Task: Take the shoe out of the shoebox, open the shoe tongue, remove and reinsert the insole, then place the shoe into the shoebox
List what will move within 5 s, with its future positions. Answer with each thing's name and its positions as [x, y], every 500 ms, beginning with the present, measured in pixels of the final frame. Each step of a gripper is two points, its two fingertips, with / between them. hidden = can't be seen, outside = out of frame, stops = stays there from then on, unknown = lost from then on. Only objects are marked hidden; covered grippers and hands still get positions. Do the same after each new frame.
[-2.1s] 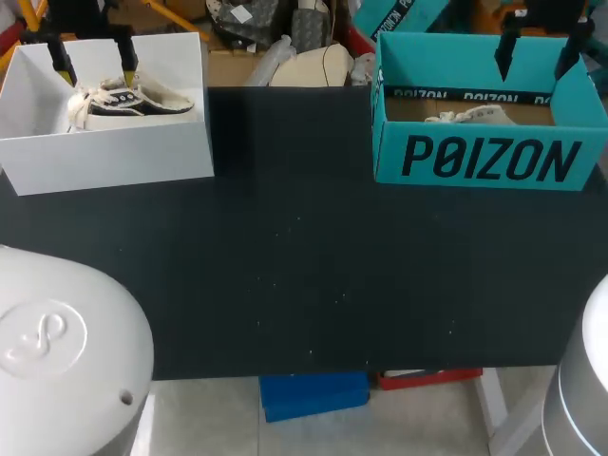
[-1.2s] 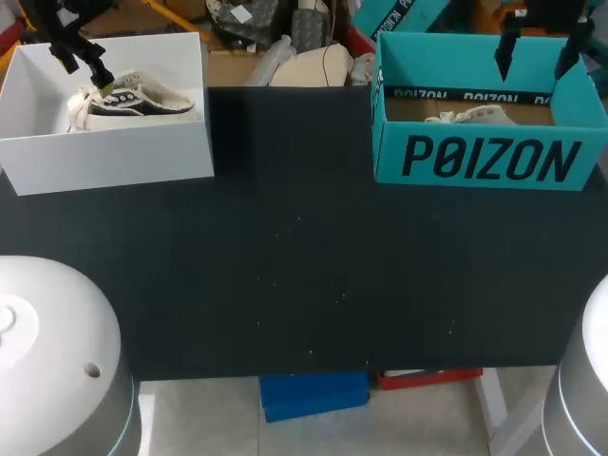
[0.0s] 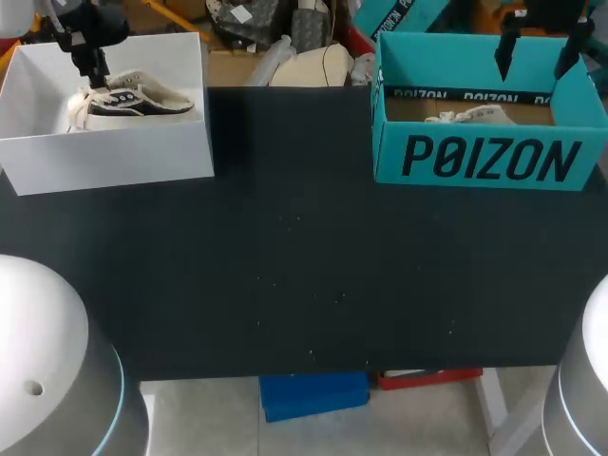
black and white canvas sneaker: [133, 103] [133, 103] [133, 103] [133, 103] [133, 101] [133, 91] [144, 62] [186, 70] [235, 136] [264, 201] [281, 226]
robot's left gripper: [107, 75]/[108, 91] [125, 81]/[125, 93] [135, 105]/[134, 115] [139, 114]/[139, 121] [142, 118]/[142, 119] [143, 102]/[143, 103] [148, 65]/[148, 66] [195, 67]/[195, 68] [254, 152]/[254, 154] [283, 216]/[283, 218] [295, 237]/[295, 239]

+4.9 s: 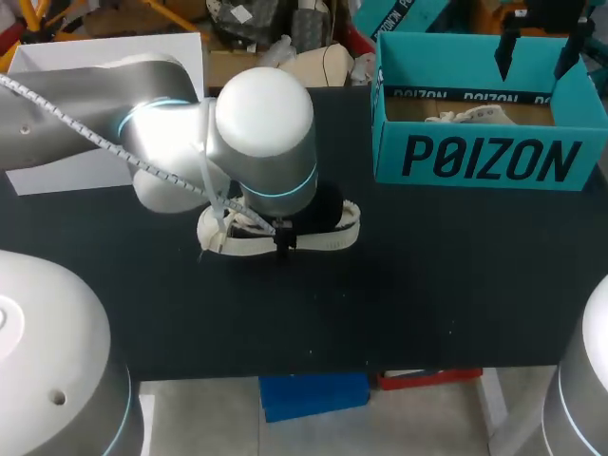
black and white canvas sneaker: [278, 222] [291, 240] stops
robot's left gripper: [293, 233]/[293, 234] [305, 250]/[305, 253] [327, 223]/[323, 260] [292, 192]/[287, 238] [233, 180]/[226, 225] [222, 178]/[212, 222] stops
robot's right gripper: [504, 78]/[552, 78] [504, 78]/[552, 78] [504, 78]/[552, 78] [504, 78]/[552, 78] [504, 78]/[552, 78] [504, 78]/[552, 78] [442, 86]/[485, 76] [423, 114]/[454, 86] [427, 115]/[457, 88] [378, 148]/[397, 114] [349, 188]/[353, 149]

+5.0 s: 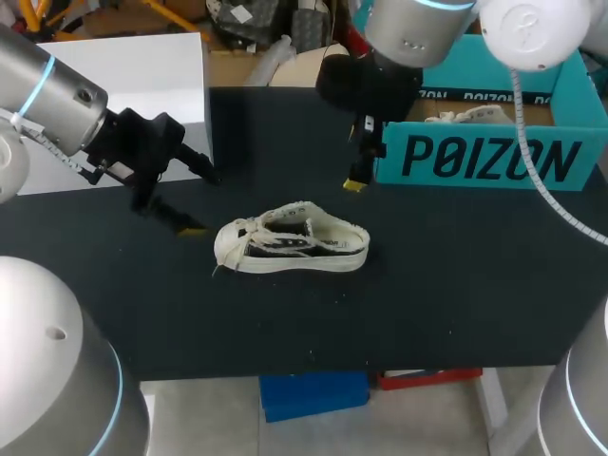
robot's left gripper: [221, 178]/[211, 223] [221, 178]/[211, 223] [221, 178]/[211, 223] [221, 178]/[212, 223] [221, 178]/[212, 223] [221, 178]/[212, 223] [221, 178]/[212, 223] [221, 178]/[212, 223] [221, 178]/[212, 223] [225, 180]/[220, 224] [264, 189]/[268, 232]
robot's right gripper: [349, 188]/[353, 149] [333, 193]/[337, 150] [339, 229]/[345, 186] [346, 234]/[348, 193] [345, 244]/[346, 203] [346, 253]/[346, 214] [341, 262]/[341, 225] [337, 267]/[337, 231] [334, 268]/[333, 236] stops

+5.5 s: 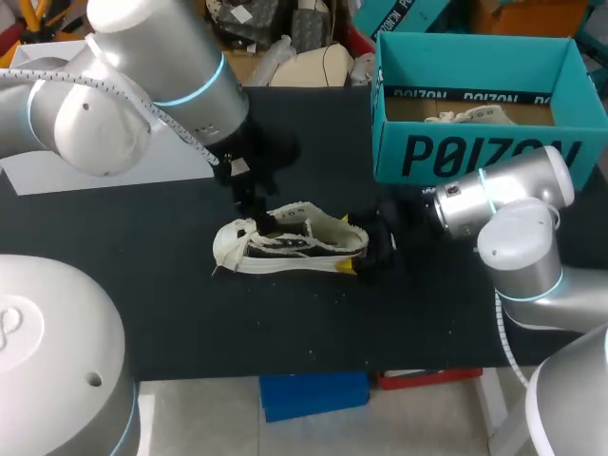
robot's left gripper: [278, 189]/[282, 230] [274, 190]/[298, 224] [263, 198]/[305, 220] [261, 202]/[310, 215] [270, 211]/[317, 226] [275, 218]/[318, 235] [265, 219]/[302, 237] [277, 225]/[288, 231] [289, 222]/[290, 222] [266, 213]/[267, 214] [236, 216]/[241, 218]

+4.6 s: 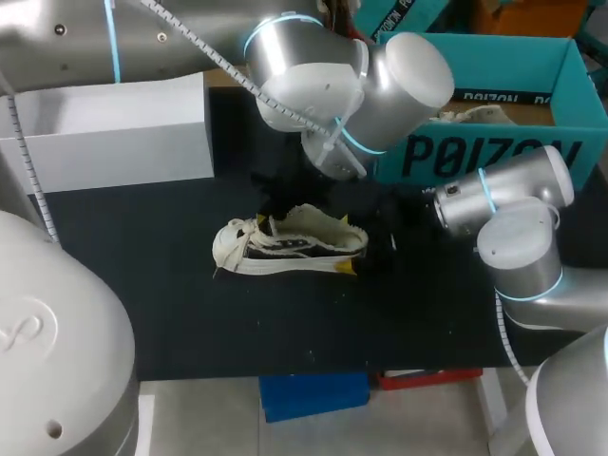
robot's left gripper: [259, 214]/[260, 215] [231, 216]/[239, 218] [186, 214]/[230, 223] [179, 225]/[222, 235] [187, 227]/[229, 238] [216, 197]/[262, 214] [287, 192]/[305, 203] [311, 194]/[311, 194] [300, 206]/[300, 206] [310, 211]/[310, 211] [306, 226]/[306, 226]

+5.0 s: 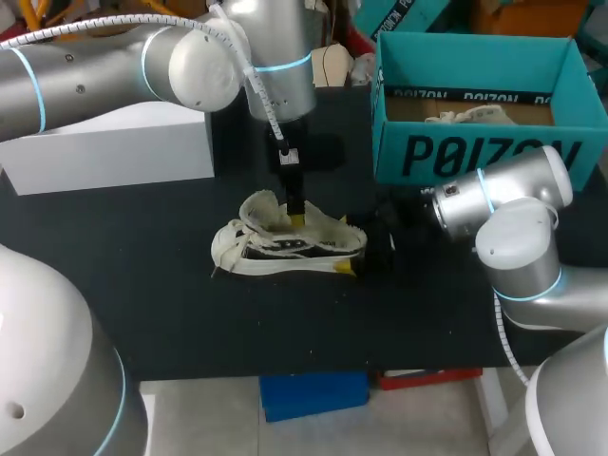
robot's left gripper: [306, 226]/[306, 226] [303, 228]/[303, 228] [304, 229]/[304, 229] [307, 242]/[307, 242] [313, 256]/[313, 256] [313, 263]/[313, 263] [311, 256]/[310, 267] [302, 254]/[303, 267] [295, 247]/[298, 261] [290, 242]/[293, 251] [292, 243]/[294, 248]

